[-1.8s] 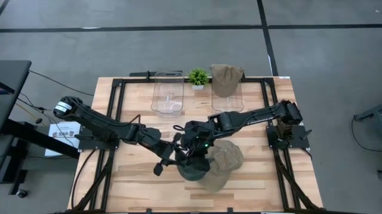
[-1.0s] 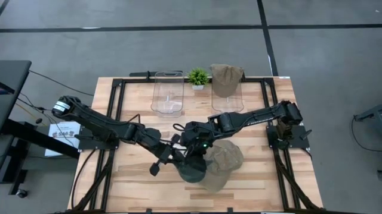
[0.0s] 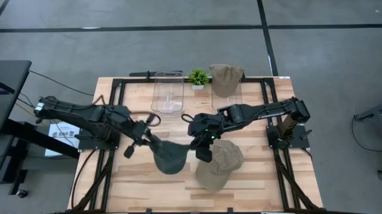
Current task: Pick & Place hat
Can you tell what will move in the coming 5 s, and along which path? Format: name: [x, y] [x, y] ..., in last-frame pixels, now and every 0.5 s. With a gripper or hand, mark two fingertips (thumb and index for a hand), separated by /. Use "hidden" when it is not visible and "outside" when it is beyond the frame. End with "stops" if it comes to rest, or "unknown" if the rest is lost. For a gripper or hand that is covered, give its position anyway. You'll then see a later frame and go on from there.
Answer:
dark green cap: [171, 155] [168, 133] [166, 111] [164, 89] [163, 80] [166, 77] [168, 77] [169, 79] [169, 80] stops
hand on the left: outside outside outside outside outside outside [129, 209]/[119, 202] [130, 205]/[118, 195] [131, 202]/[116, 190] [130, 199]/[114, 190] [128, 198]/[114, 191]
robot's left gripper: [160, 147]/[160, 147] [157, 118]/[157, 118] [157, 98]/[157, 98] [157, 83]/[157, 83] [157, 73]/[157, 73] [161, 70]/[161, 70] [165, 69]/[165, 69] [166, 72]/[166, 72] [163, 72]/[163, 72] [163, 71]/[163, 73] [162, 69]/[162, 73]
robot's right gripper: [191, 149]/[191, 147] [199, 138]/[199, 136] [203, 139]/[204, 136] stops

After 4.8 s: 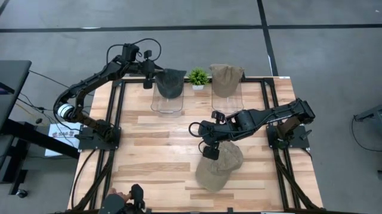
hand on the left: [130, 197]/[113, 190] [126, 200]/[115, 193] [123, 203]/[117, 197] [121, 204]/[118, 199] outside outside outside outside outside outside outside
robot's left gripper: [163, 70]/[163, 73] [161, 67]/[162, 73] [160, 66]/[161, 73] [154, 63]/[157, 69] [143, 74]/[145, 81] [140, 113]/[137, 121] [144, 148]/[137, 154] [139, 160]/[131, 166] [147, 154]/[140, 161] [152, 130]/[149, 139] [144, 119]/[142, 129]
robot's right gripper: [202, 138]/[203, 135] [202, 138]/[203, 135] [202, 138]/[203, 135] [203, 140]/[203, 137] [196, 139]/[196, 137] [185, 147]/[186, 144] [206, 151]/[208, 148] [219, 128]/[221, 126] [243, 97]/[246, 95] [239, 103]/[241, 102] [216, 131]/[216, 131]

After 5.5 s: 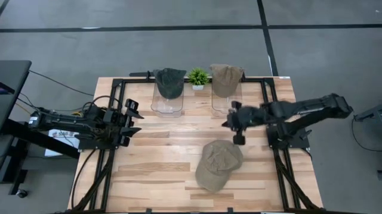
tan cap: [218, 164] [218, 164] [218, 164] [218, 164] [218, 164] [218, 164] [218, 162] [218, 156] [219, 145] [216, 136] [210, 139]
robot's left gripper: [144, 119]/[142, 128] [152, 122]/[149, 131] [159, 125]/[156, 133] [160, 130]/[156, 138] [159, 132]/[155, 140] [159, 132]/[155, 140] [159, 132]/[155, 140] [159, 132]/[155, 140] [159, 132]/[155, 140] [160, 133]/[156, 141] [166, 134]/[162, 142]
robot's right gripper: [221, 126]/[221, 126] [225, 134]/[225, 131] [224, 150]/[226, 143] [224, 156]/[226, 148] [224, 155]/[225, 150] [225, 153]/[225, 151] [225, 151]/[225, 150] [225, 146]/[225, 144] [223, 139]/[224, 137] [222, 125]/[222, 123] [214, 145]/[214, 143]

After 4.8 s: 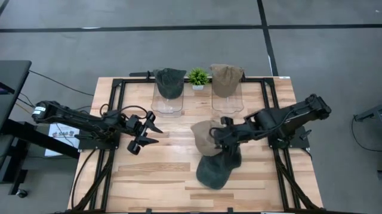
tan cap: [211, 138] [210, 141] [209, 144] [208, 136] [213, 108] [219, 92] [225, 82] stops
robot's left gripper: [163, 133]/[159, 142] [174, 136]/[171, 144] [181, 137]/[177, 145] [180, 137]/[177, 145] [181, 138]/[177, 146] [181, 139]/[177, 146] [180, 134]/[177, 142] [180, 124]/[178, 131] stops
robot's right gripper: [215, 145]/[214, 143] [213, 151]/[213, 150] [214, 156]/[214, 154] [215, 133]/[214, 131] [219, 103]/[219, 101] [226, 80]/[226, 79] [234, 69]/[234, 68] [238, 72]/[238, 70] [235, 75]/[235, 73] [235, 75]/[235, 73] [236, 79]/[235, 77]

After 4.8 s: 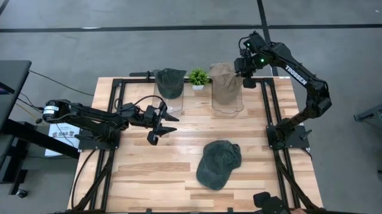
robot's left gripper: [179, 121]/[177, 129] [179, 121]/[177, 129] [179, 121]/[177, 129] [179, 120]/[177, 129] [178, 117]/[176, 125] [178, 122]/[176, 131] [174, 148]/[169, 157] [167, 170]/[160, 177] [173, 174]/[168, 181] [177, 176]/[171, 183] [187, 179]/[182, 186]
robot's right gripper: [235, 76]/[235, 74] [235, 79]/[235, 77] [235, 79]/[235, 76] [235, 81]/[236, 73] [236, 80]/[238, 74] [235, 104]/[235, 97] [225, 141]/[225, 136] [212, 167]/[213, 163] [207, 182]/[208, 178] [204, 186]/[205, 182] [199, 193]/[199, 188]

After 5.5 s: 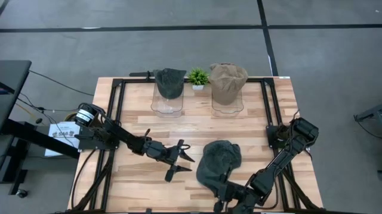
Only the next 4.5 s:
dark green cap: [218, 164] [218, 164] [218, 164] [218, 164] [218, 165] [217, 166] [215, 168] [213, 172] [212, 174] [211, 177]
robot's left gripper: [195, 163]/[192, 170] [194, 159]/[192, 167] [195, 156]/[194, 164] [195, 156]/[193, 164] [196, 156]/[194, 163] [196, 155]/[194, 163] [196, 155]/[194, 163] [196, 155]/[194, 163] [196, 155]/[194, 163] [194, 162]/[191, 170]
robot's right gripper: [203, 183]/[204, 179] [222, 166]/[223, 162] [225, 155]/[226, 150] [222, 153]/[225, 144] [222, 149]/[224, 143] [221, 154]/[222, 152] [218, 155]/[218, 154] [216, 169]/[216, 168] [211, 176]/[211, 175] [212, 175]/[212, 174]

